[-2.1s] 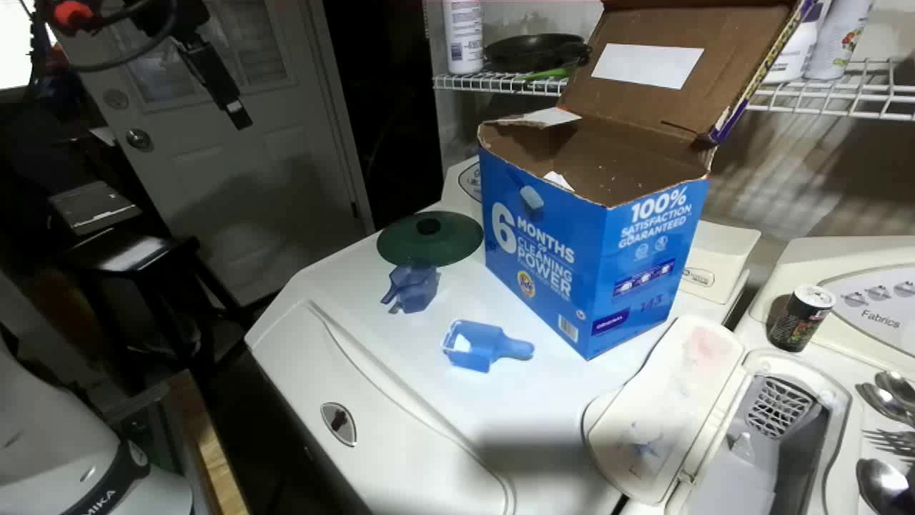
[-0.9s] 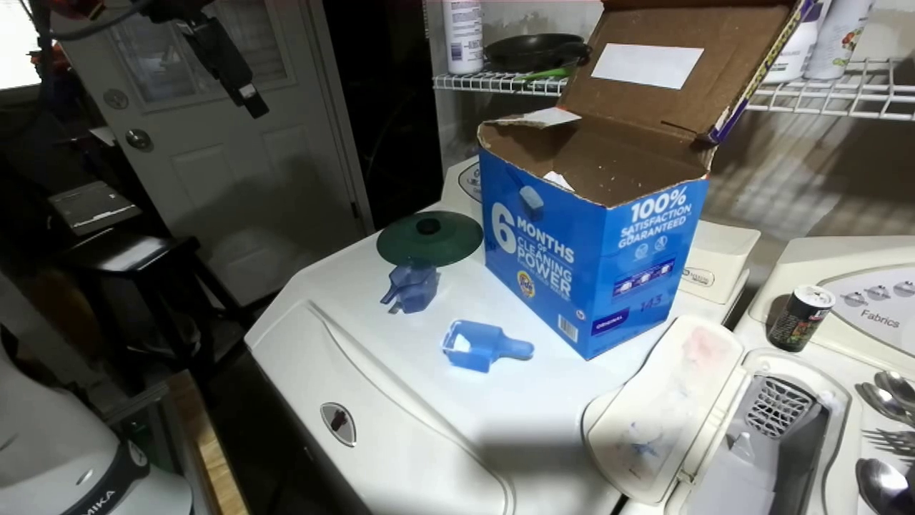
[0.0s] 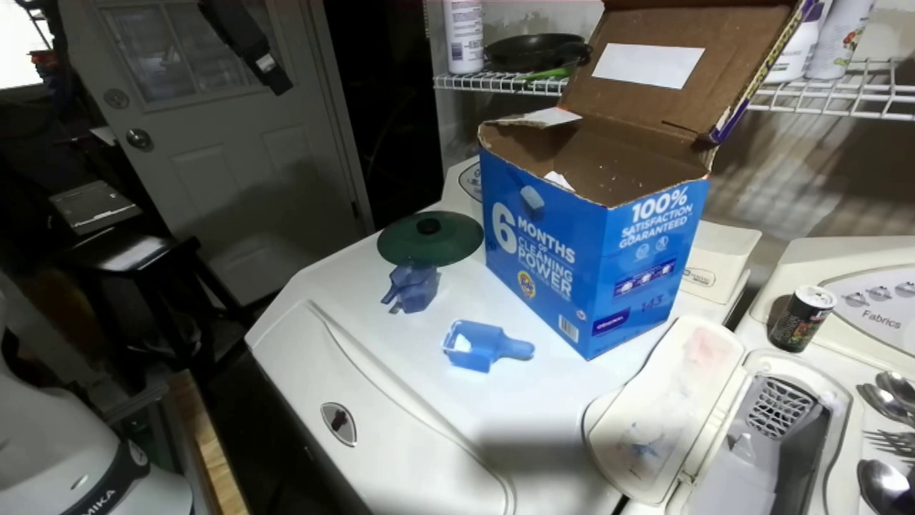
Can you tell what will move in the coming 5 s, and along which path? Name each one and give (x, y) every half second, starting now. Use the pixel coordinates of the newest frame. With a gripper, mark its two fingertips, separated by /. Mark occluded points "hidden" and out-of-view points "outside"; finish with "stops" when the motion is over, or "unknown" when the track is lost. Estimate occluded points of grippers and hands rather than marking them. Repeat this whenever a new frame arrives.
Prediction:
gripper: (287, 88)/(275, 81) (381, 61)/(355, 43) (400, 113)/(358, 71) (384, 153)/(343, 98) (385, 156)/(345, 101) (409, 201)/(362, 140) (421, 231)/(368, 169) (430, 267)/(373, 202) (451, 311)/(395, 239) (470, 357)/(421, 280) (471, 357)/(422, 280)

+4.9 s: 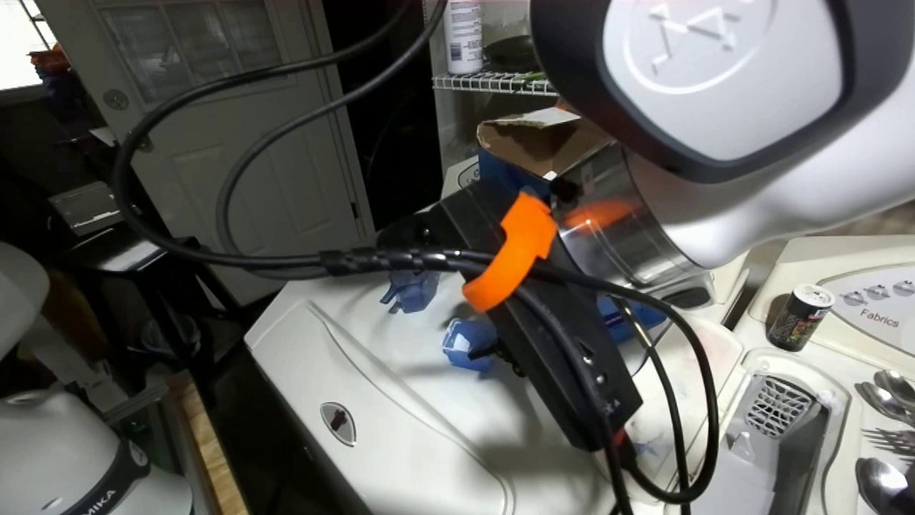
gripper: (470, 357)/(422, 279) (490, 364)/(441, 293) (524, 383)/(476, 317) (529, 403)/(486, 343) (538, 395)/(496, 339) (540, 382)/(500, 330) (539, 377)/(502, 329) (530, 370)/(497, 327) (520, 365)/(498, 337) (523, 369)/(498, 336) (514, 355)/(507, 347)

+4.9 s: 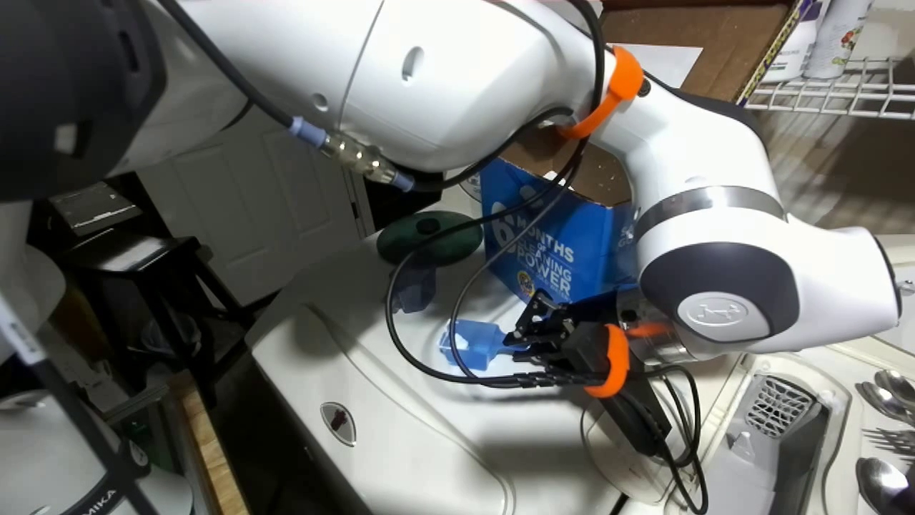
light blue plastic scoop: (480, 345) (481, 341) (467, 332) (459, 314) (448, 293) (436, 288) (429, 288) (410, 261) (406, 246) (413, 248) (415, 249)
gripper: (514, 358)/(505, 347) (512, 345)/(509, 341) (498, 330)/(496, 326) (488, 312)/(486, 308) (474, 285)/(472, 282) (467, 278)/(464, 274) (457, 276)/(454, 273) (433, 246)/(430, 243) (428, 228)/(424, 225) (433, 228)/(430, 225) (436, 227)/(432, 225)

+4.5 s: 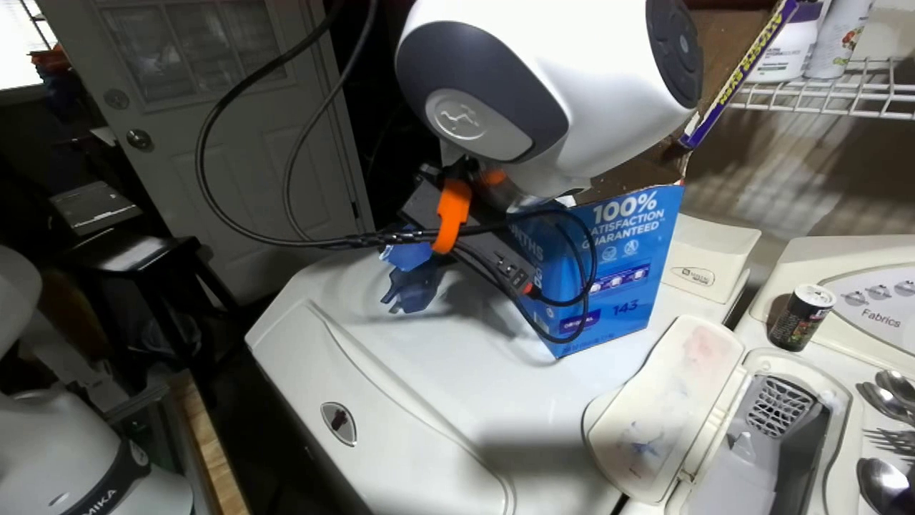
light blue plastic scoop: (413, 248) (415, 249) (417, 250) (419, 252) (413, 260) (407, 268) (402, 273) (400, 270) stops
gripper: (433, 228)/(430, 225) (436, 227)/(432, 225) (437, 229)/(433, 227) (435, 227)/(432, 225) (439, 230)/(435, 229) (427, 232)/(424, 232) (410, 229)/(406, 229) (402, 227)/(398, 227) stops

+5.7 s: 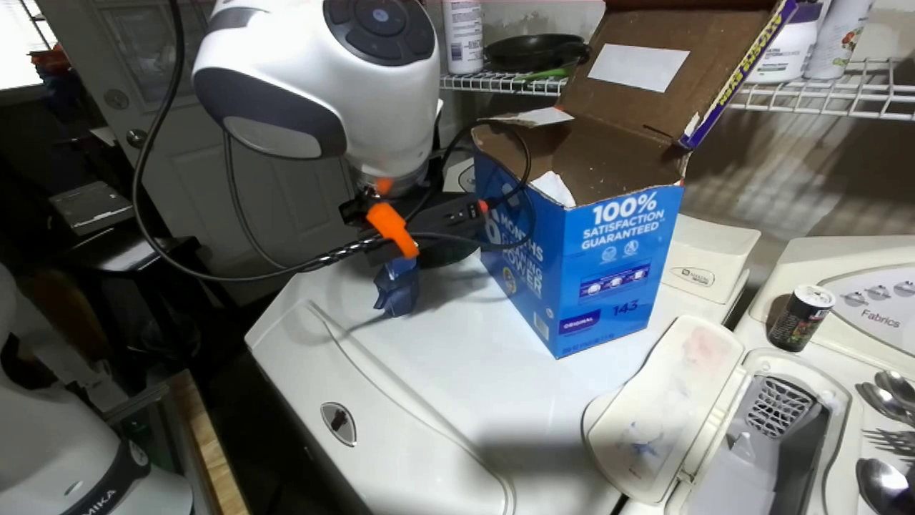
gripper: (391, 227)/(387, 228) (389, 228)/(385, 230) (386, 227)/(382, 229) (385, 224)/(382, 226) (382, 224)/(379, 226) (382, 221)/(378, 223) (384, 221)/(381, 223) (383, 223)/(380, 225) (379, 221)/(376, 224) (375, 217)/(372, 220) (373, 215)/(370, 218)

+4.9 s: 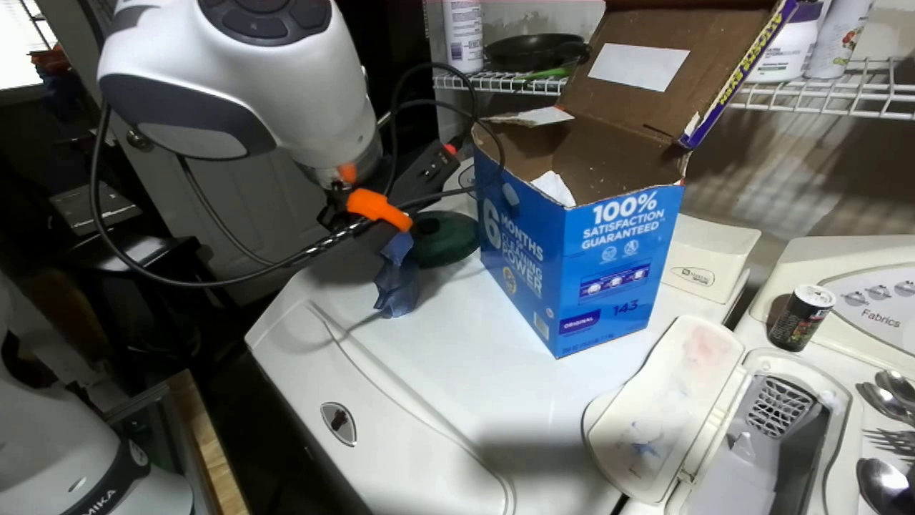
gripper: (373, 217)/(370, 220) (372, 212)/(370, 215) (371, 210)/(368, 213) (368, 211)/(365, 214) (368, 208)/(366, 211) (368, 207)/(366, 210) (369, 207)/(366, 210) (368, 207)/(365, 210) (366, 186)/(363, 189) (375, 142)/(371, 145) (398, 125)/(393, 126)

